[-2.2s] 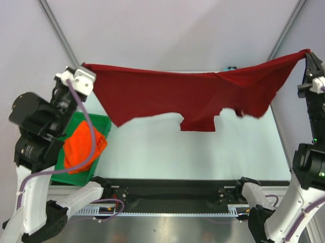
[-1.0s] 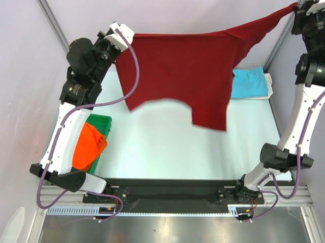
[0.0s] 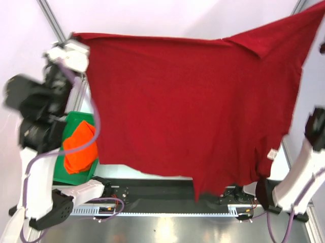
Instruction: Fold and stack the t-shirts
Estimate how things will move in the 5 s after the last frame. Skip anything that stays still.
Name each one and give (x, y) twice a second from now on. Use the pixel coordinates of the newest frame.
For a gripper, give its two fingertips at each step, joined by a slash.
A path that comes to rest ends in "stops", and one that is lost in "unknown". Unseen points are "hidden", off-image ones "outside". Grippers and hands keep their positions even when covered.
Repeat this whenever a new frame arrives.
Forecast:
dark red t-shirt: (196, 104) (185, 145) (183, 147) (180, 131) (180, 127) (179, 126) (179, 126) (180, 130) (180, 133) (180, 135) (180, 136)
robot's left gripper: (78, 33)/(78, 33) (126, 92)/(126, 92) (132, 96)/(132, 96) (128, 87)/(128, 87) (125, 86)/(125, 86) (124, 85)/(124, 85) (126, 88)/(126, 88) (125, 96)/(125, 96) (123, 95)/(123, 95) (124, 104)/(124, 104) (123, 112)/(123, 112)
robot's right gripper: outside (237, 79)/(237, 79) (223, 79)/(223, 79) (219, 71)/(219, 71) (215, 65)/(215, 65) (215, 64)/(215, 64) (220, 70)/(220, 70) (222, 79)/(222, 79) (225, 88)/(225, 88) (225, 98)/(225, 98) (224, 105)/(224, 105)

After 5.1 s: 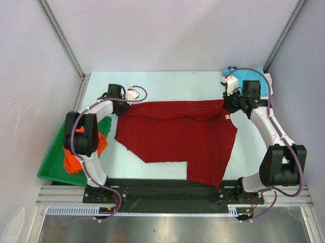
robot's left gripper: (123, 113)/(123, 113) (122, 117)/(122, 117) (118, 114)/(123, 118) (126, 107)/(131, 111) (129, 110)/(130, 110) (130, 120)/(130, 120) (129, 114)/(129, 115) (121, 117)/(122, 118) (120, 122)/(121, 122) (119, 116)/(120, 117) (125, 121)/(126, 121)
robot's right gripper: (223, 106)/(223, 106) (221, 118)/(221, 118) (220, 125)/(220, 125) (220, 121)/(220, 121) (220, 119)/(220, 119) (225, 107)/(225, 107) (226, 105)/(226, 105) stops

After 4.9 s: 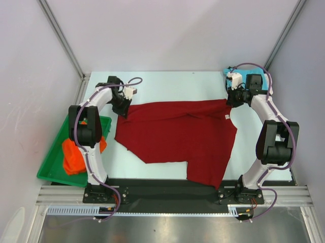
robot's left gripper: (126, 118)/(126, 118) (122, 123)/(122, 124) (121, 124)/(121, 124) (121, 124)/(121, 124) (129, 122)/(129, 122) (130, 127)/(130, 127) stops
robot's right gripper: (227, 103)/(227, 103) (228, 101)/(228, 101) (221, 95)/(228, 92) (210, 113)/(213, 111) (204, 115)/(207, 112) (201, 116)/(204, 112) (202, 116)/(202, 116) (202, 113)/(204, 112) (200, 119)/(202, 115) (200, 117)/(203, 113) (202, 114)/(202, 114)

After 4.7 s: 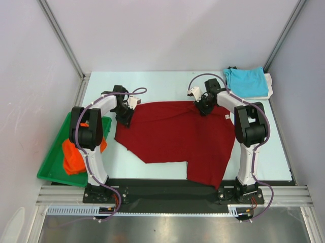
robot's right gripper: (201, 115)/(202, 114) (203, 114)/(203, 114) (197, 127)/(197, 127) (203, 125)/(205, 122) (226, 122)/(229, 122) (224, 118)/(226, 117) (219, 120)/(221, 119) (218, 125)/(220, 125) (220, 122)/(220, 122) (219, 124)/(219, 124) (221, 114)/(221, 114)

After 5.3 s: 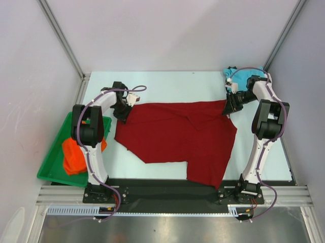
robot's right gripper: (222, 115)/(224, 114) (230, 115)/(232, 114) (208, 122)/(210, 119) (199, 128)/(201, 125) (197, 130)/(199, 126) (198, 127)/(198, 127) (197, 129)/(197, 129) (195, 134)/(196, 132) (224, 116)/(227, 114) (223, 119)/(225, 119) (221, 123)/(222, 123)

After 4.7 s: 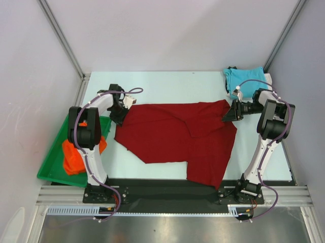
dark red t-shirt: (180, 136) (180, 136) (180, 136) (180, 136) (180, 136) (180, 136) (180, 136) (179, 135) (179, 133) (180, 129) (181, 129)
robot's left gripper: (121, 126)/(121, 126) (121, 126)/(121, 126) (121, 127)/(121, 127) (121, 126)/(121, 126) (122, 125)/(122, 125) (121, 113)/(122, 114) (120, 116)/(121, 116) (120, 116)/(121, 117) (119, 109)/(120, 109) (117, 99)/(118, 100) (116, 104)/(120, 106)
robot's right gripper: (222, 120)/(223, 120) (220, 127)/(221, 127) (220, 128)/(221, 129) (220, 129)/(221, 130) (224, 129)/(226, 130) (229, 112)/(232, 111) (225, 107)/(230, 106) (224, 106)/(225, 106) (225, 103)/(225, 103) (225, 97)/(225, 97) (224, 96)/(228, 94)

